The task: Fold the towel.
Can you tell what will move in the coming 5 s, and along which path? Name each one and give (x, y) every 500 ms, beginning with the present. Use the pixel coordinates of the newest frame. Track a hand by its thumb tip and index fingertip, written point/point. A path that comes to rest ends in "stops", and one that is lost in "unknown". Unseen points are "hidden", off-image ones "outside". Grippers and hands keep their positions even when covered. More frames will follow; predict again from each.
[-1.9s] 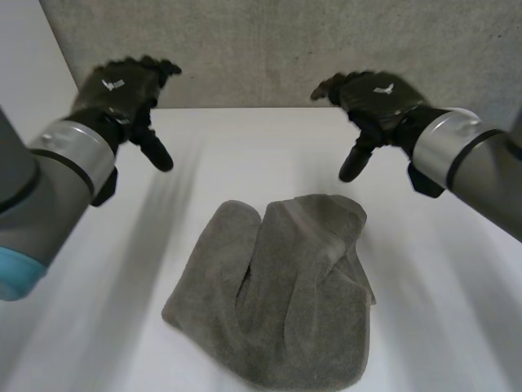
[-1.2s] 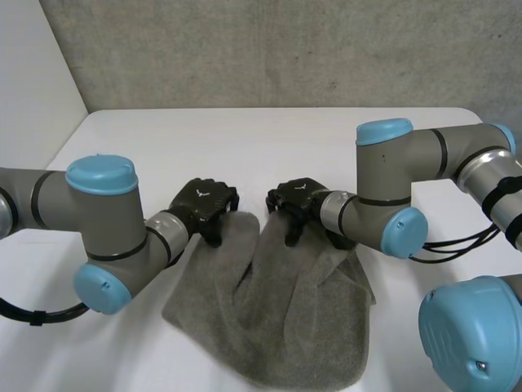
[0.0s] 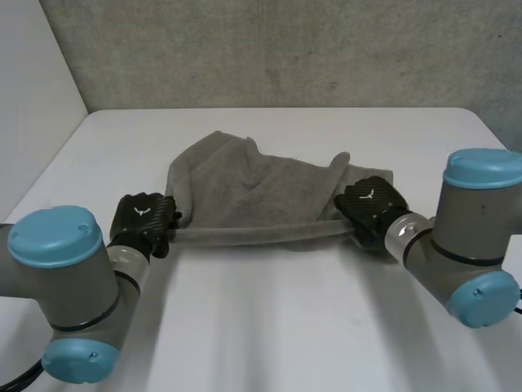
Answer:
gray towel: (272, 198) (273, 209) (273, 209) (274, 210) (279, 223) (279, 228) (281, 228) (283, 229) (284, 220) stops
left robot hand: (162, 253)/(174, 228) (157, 255)/(169, 229) (157, 256)/(168, 229) (164, 266)/(177, 238) (192, 294)/(212, 251) (179, 246)/(211, 171) (186, 254)/(208, 184) (193, 261)/(204, 197) (158, 255)/(161, 212) (147, 251)/(157, 219) (141, 258)/(154, 229)
right robot hand: (364, 243)/(343, 217) (393, 262)/(373, 214) (369, 239)/(337, 185) (382, 229)/(365, 211) (453, 244)/(437, 220) (452, 253)/(435, 229) (451, 257)/(435, 233) (451, 261)/(434, 237) (456, 259)/(438, 234) (459, 257)/(441, 231) (461, 251)/(445, 225)

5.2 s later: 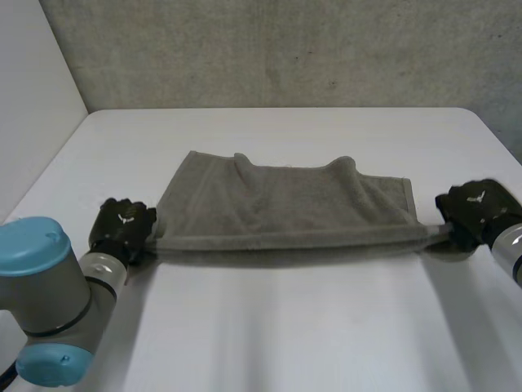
gray towel: (285, 216) (316, 194) (297, 197) (278, 201) (275, 191) (282, 172) (283, 148) (274, 155) (273, 196) (277, 201) (277, 201)
left robot hand: (139, 261)/(151, 234) (89, 147)/(110, 110) (109, 184)/(125, 153) (128, 222)/(141, 195) (126, 199)/(136, 173) (109, 136)/(118, 108) (100, 122)/(107, 95) (107, 184)/(115, 161) (115, 225)/(125, 202) (113, 226)/(122, 203) (114, 232)/(125, 208)
right robot hand: (462, 248)/(446, 223) (520, 108)/(506, 77) (477, 159)/(461, 132) (432, 211)/(415, 187) (431, 190)/(413, 166) (460, 121)/(441, 95) (462, 105)/(444, 78) (434, 180)/(414, 152) (424, 233)/(401, 199) (418, 231)/(397, 186) (396, 229)/(380, 197)

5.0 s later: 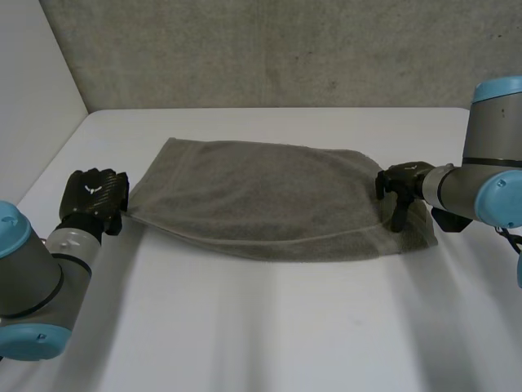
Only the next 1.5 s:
left robot hand: (114, 232)/(125, 208) (115, 233)/(125, 209) (112, 236)/(122, 211) (107, 242)/(118, 215)
right robot hand: (396, 229)/(380, 197) (405, 236)/(387, 211) (428, 229)/(409, 211) (454, 229)/(433, 205)

